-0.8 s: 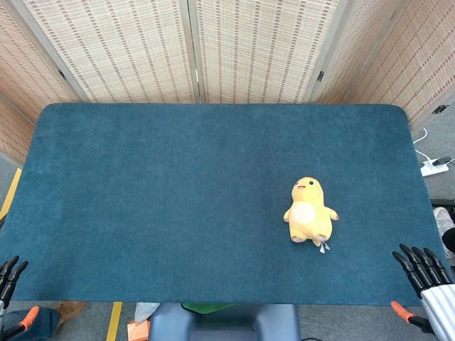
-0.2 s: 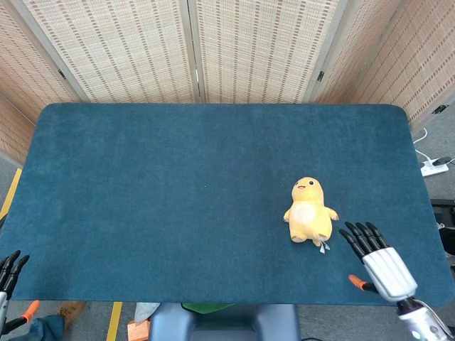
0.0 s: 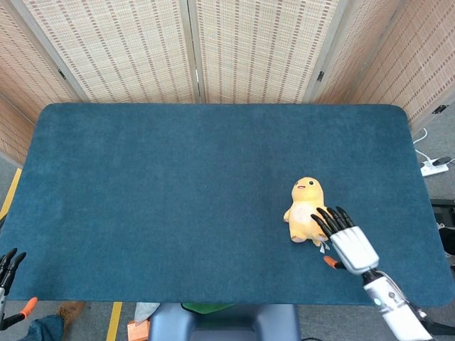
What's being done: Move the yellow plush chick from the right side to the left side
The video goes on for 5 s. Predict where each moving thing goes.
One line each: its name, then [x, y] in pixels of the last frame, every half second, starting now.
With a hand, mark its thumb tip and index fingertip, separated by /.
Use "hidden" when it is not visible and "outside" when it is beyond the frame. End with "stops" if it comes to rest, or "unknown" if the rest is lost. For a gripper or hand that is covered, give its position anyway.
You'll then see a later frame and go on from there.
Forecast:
yellow plush chick: [309, 212] [309, 212] [267, 216] [228, 232] [197, 245] [198, 245] [198, 245] [198, 245] [196, 245] [152, 239] [112, 246]
left robot hand: [36, 298]/[26, 253] [28, 291]/[14, 247] [28, 289]/[14, 244] [25, 290]/[11, 246] [28, 291]/[16, 247] [81, 291]/[85, 248] [156, 292]/[176, 253] [194, 283]/[222, 248] [197, 271]/[214, 245] [157, 267]/[168, 243] [120, 270]/[128, 245]
right robot hand: [325, 257]/[311, 215] [309, 235]/[296, 201] [272, 241]/[260, 217] [239, 259]/[219, 230] [222, 273]/[196, 238] [308, 281]/[291, 237] [372, 292]/[365, 244] [387, 294]/[384, 244] [386, 295]/[383, 244] [382, 296]/[377, 246] [368, 296]/[361, 247]

